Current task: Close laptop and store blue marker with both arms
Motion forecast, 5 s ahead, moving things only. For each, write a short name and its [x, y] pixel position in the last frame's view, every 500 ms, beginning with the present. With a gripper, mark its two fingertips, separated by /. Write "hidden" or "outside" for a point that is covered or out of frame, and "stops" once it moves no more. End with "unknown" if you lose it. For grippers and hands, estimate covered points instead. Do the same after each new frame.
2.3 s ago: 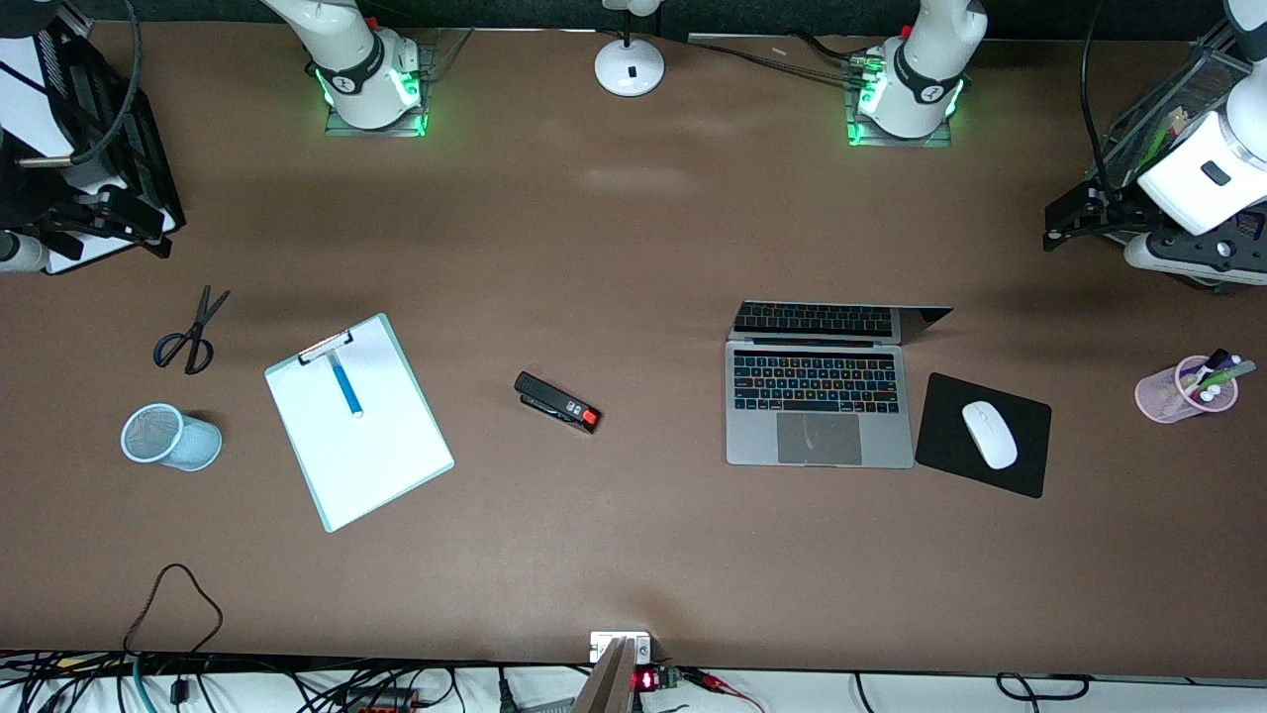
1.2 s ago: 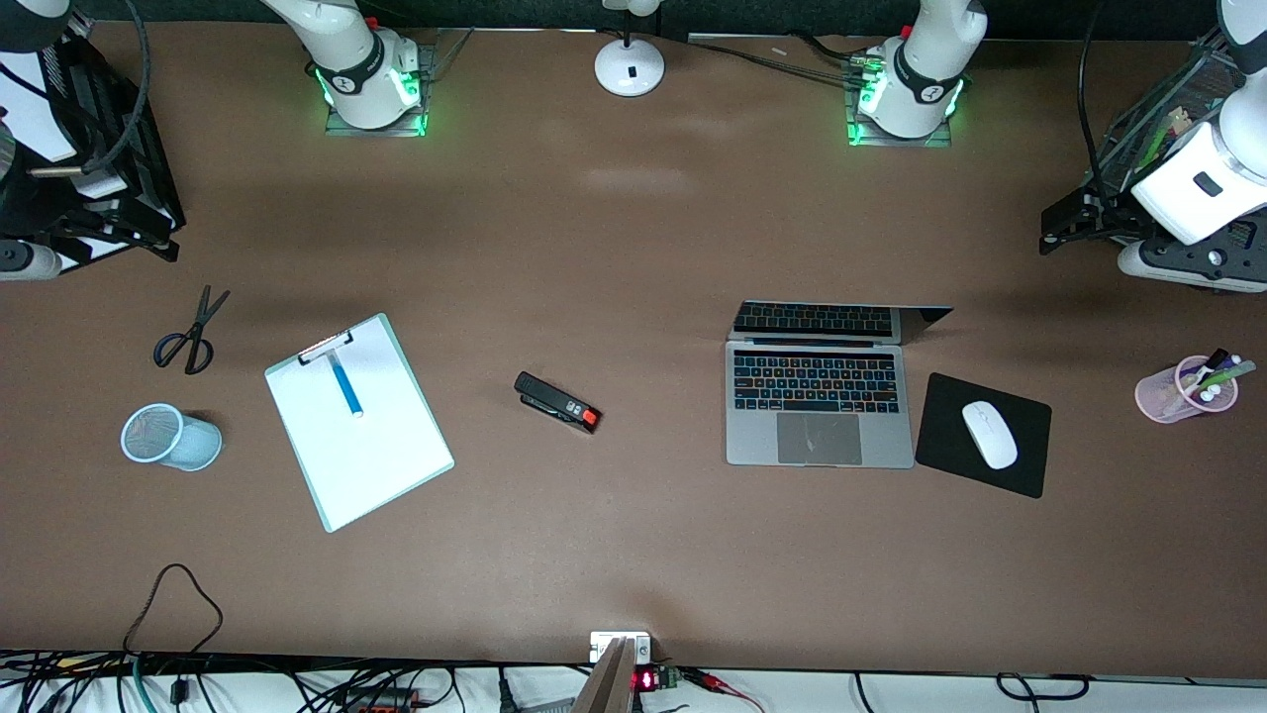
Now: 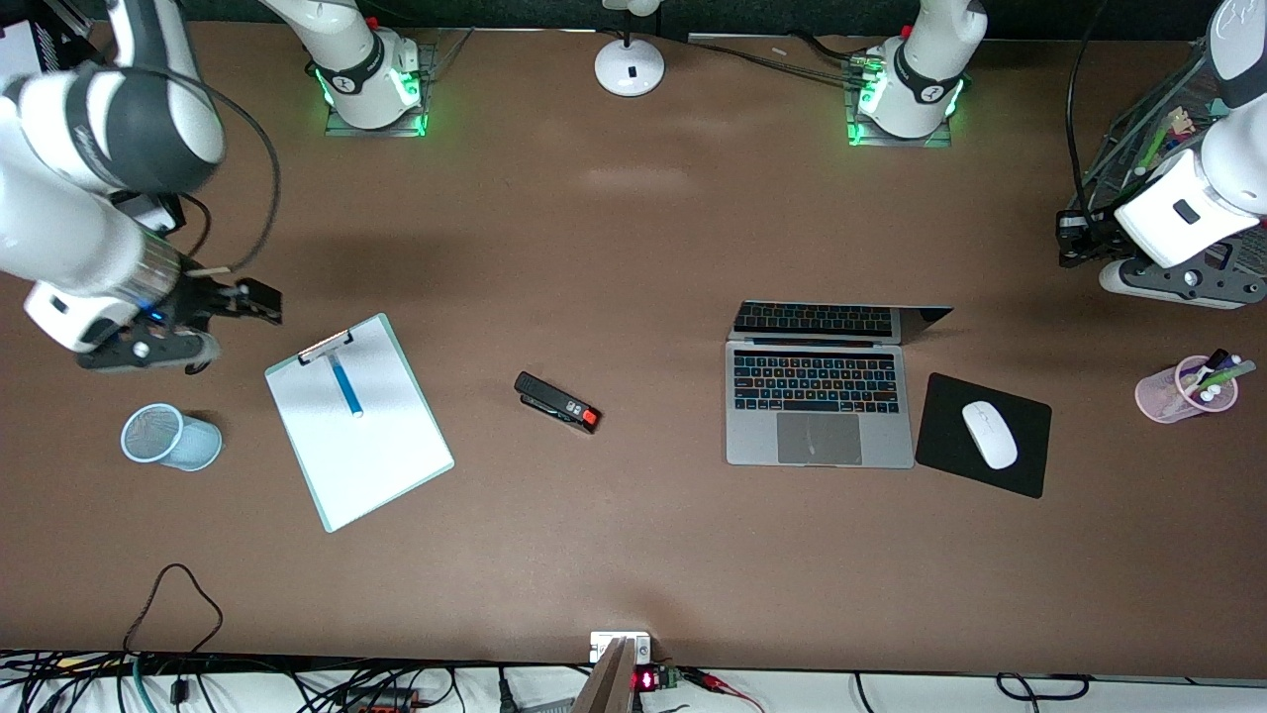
robot's left gripper: [1063, 260]/[1063, 261] [1042, 254]/[1042, 254] [965, 259]/[966, 259] [888, 277]/[889, 277] [860, 292]/[860, 292] [840, 292]/[841, 292] [839, 299]/[839, 299] [840, 311]/[840, 311] [837, 331]/[837, 331] [844, 354]/[845, 354] [842, 374]/[842, 374]
robot's right gripper: [208, 326]/[275, 319] [257, 358]/[320, 348] [268, 374]/[328, 359] [283, 390]/[340, 373] [305, 413]/[356, 391] [320, 418]/[357, 396] [325, 417]/[356, 396] [332, 416]/[359, 397] [339, 413]/[358, 400] [346, 410]/[354, 404] [337, 421]/[346, 415]

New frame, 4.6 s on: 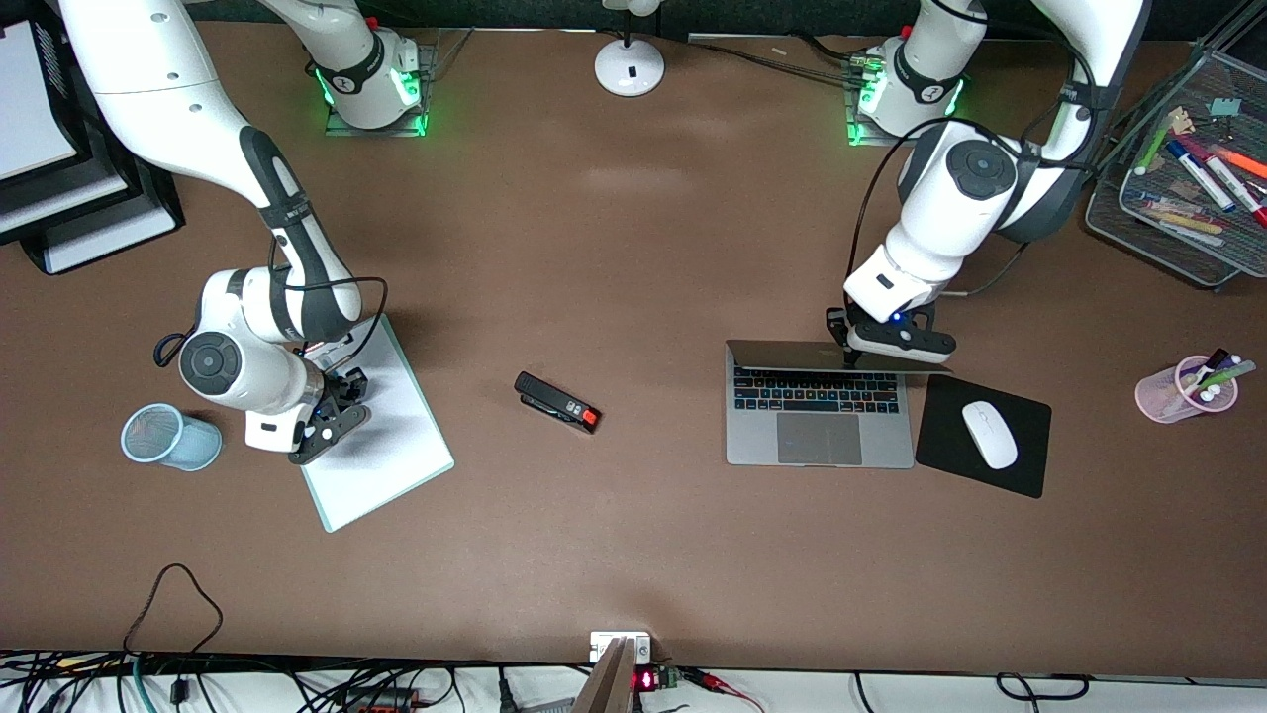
blue marker: [344, 384] [325, 390] [284, 396] [219, 400] [165, 403] [123, 409] [120, 420] [135, 430] [147, 430] [164, 433] [170, 434]
robot's left gripper: [846, 359]/[846, 359] [841, 376]/[841, 376] [842, 396]/[843, 396] [840, 417]/[840, 418] [833, 435]/[833, 435] [825, 445]/[825, 445] [826, 449]/[826, 449] [845, 445]/[845, 445] [877, 397]/[878, 397] [897, 342]/[934, 348] [914, 288]/[987, 299]
robot's right gripper: [346, 410]/[354, 404] [333, 424]/[342, 418] [297, 422]/[307, 415] [225, 412]/[235, 403] [168, 419]/[178, 408] [131, 426]/[141, 415] [131, 438]/[140, 428] [148, 443]/[157, 433] [160, 440]/[168, 430] [129, 452]/[163, 411] [110, 444]/[152, 389]

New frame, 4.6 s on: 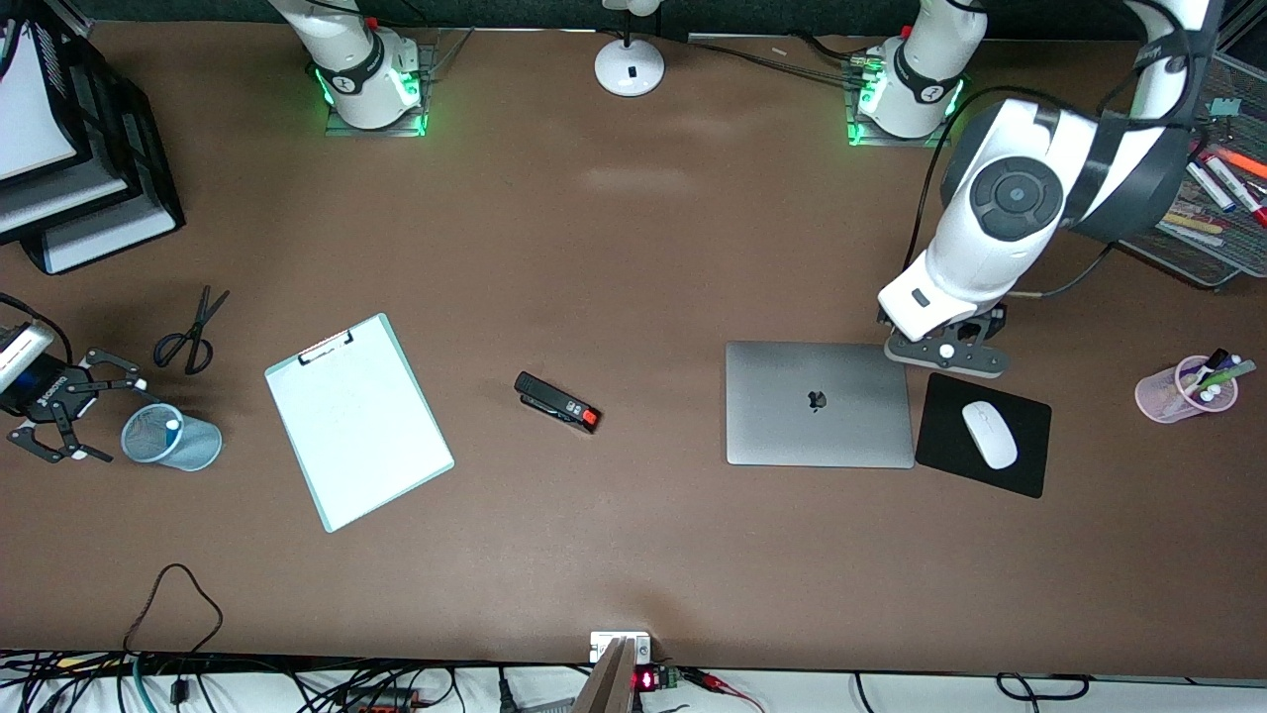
robot's left gripper: [895, 330]/[948, 339] [939, 283]/[1016, 293] [994, 251]/[1078, 259] [1051, 266]/[1135, 266] [1044, 252]/[1126, 251] [1055, 252]/[1136, 252] [1052, 250]/[1133, 251] [1050, 249]/[1132, 250] stops
robot's right gripper: [120, 455]/[162, 404] [107, 438]/[151, 383] [133, 416]/[182, 367] [176, 378]/[231, 342] [196, 324]/[263, 311] [145, 278]/[219, 274] [131, 263]/[205, 267] [120, 255]/[196, 262] [108, 246]/[184, 253] stops

